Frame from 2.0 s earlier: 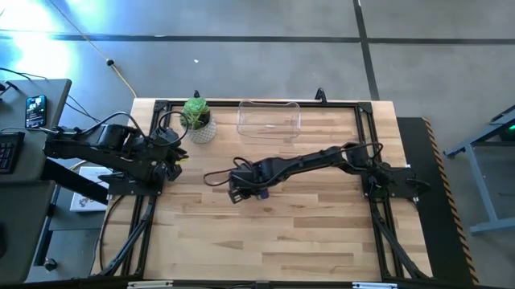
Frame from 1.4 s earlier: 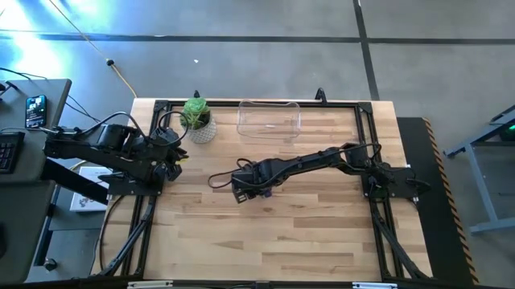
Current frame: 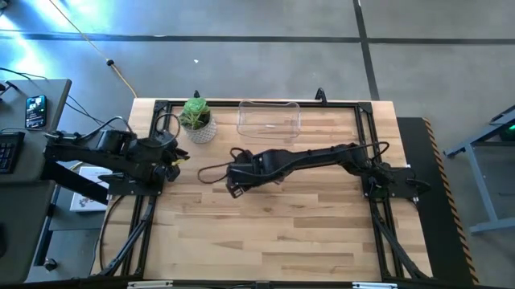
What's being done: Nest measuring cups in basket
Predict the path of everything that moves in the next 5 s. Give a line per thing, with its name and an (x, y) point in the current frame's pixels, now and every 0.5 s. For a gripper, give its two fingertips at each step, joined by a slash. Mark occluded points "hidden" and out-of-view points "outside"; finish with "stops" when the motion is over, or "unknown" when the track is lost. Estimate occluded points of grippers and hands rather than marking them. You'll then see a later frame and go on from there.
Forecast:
robot's left gripper: (188, 154)/(189, 157) (196, 153)/(197, 156) (201, 165)/(201, 168) (204, 168)/(203, 171) stops
robot's right gripper: (245, 181)/(250, 178) (248, 169)/(254, 166) (248, 170)/(253, 167) (249, 170)/(254, 166) (265, 164)/(268, 159) (269, 163)/(271, 158) (289, 163)/(290, 157) (292, 166)/(294, 161) (277, 170)/(282, 160) (270, 172)/(275, 160) (268, 177)/(273, 165)

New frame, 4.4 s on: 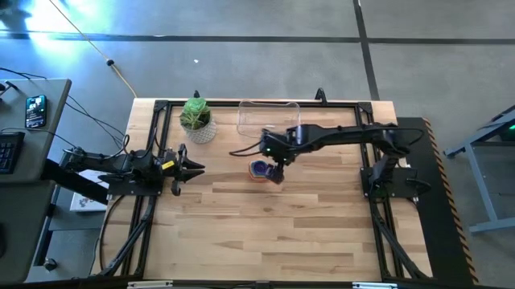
purple measuring cup: (266, 171) (266, 171) (266, 171) (266, 170) (265, 170) (265, 169) (264, 168) (264, 159) (266, 131) (270, 108) (271, 116)
green measuring cup: (266, 172) (266, 172) (266, 172) (265, 171) (264, 171) (263, 170) (263, 169) (262, 160) (263, 132) (269, 109) (270, 117)
red measuring cup: (265, 173) (265, 173) (265, 173) (264, 172) (263, 171) (262, 171) (261, 170) (261, 161) (261, 132) (267, 110) (269, 118)
orange measuring cup: (264, 173) (264, 173) (264, 173) (263, 172) (262, 172) (261, 171) (260, 171) (260, 161) (259, 133) (266, 111) (268, 119)
robot's right gripper: (270, 171)/(276, 158) (268, 177)/(272, 165) (267, 179)/(272, 167) (267, 182)/(272, 170) (268, 178)/(271, 172) (268, 178)/(271, 173) (267, 177)/(270, 171) (267, 170)/(270, 165) (268, 143)/(271, 137) (274, 118)/(277, 113) (276, 128)/(279, 123)

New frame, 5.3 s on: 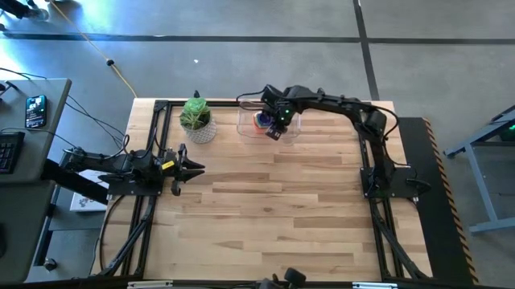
robot's right gripper: (275, 131)/(278, 126) (276, 132)/(279, 127) (276, 133)/(280, 128) (277, 132)/(281, 126) (275, 134)/(282, 124) (276, 112)/(284, 103) (297, 129)/(303, 119) (316, 152)/(318, 140) (320, 165)/(319, 153) stops

